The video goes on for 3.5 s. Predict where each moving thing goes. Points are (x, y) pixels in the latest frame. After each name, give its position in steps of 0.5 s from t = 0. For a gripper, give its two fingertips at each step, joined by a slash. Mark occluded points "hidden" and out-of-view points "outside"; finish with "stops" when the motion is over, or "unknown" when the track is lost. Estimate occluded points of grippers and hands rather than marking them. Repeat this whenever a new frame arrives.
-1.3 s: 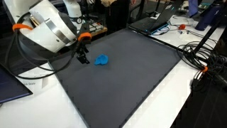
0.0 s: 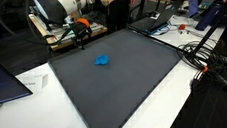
gripper: (91, 42)/(83, 50) (93, 37)/(84, 44) (97, 32)/(87, 36) (100, 30)/(90, 33) (102, 28)/(92, 29) (102, 19)/(93, 17) (101, 11)/(96, 4) (101, 11)/(95, 5)

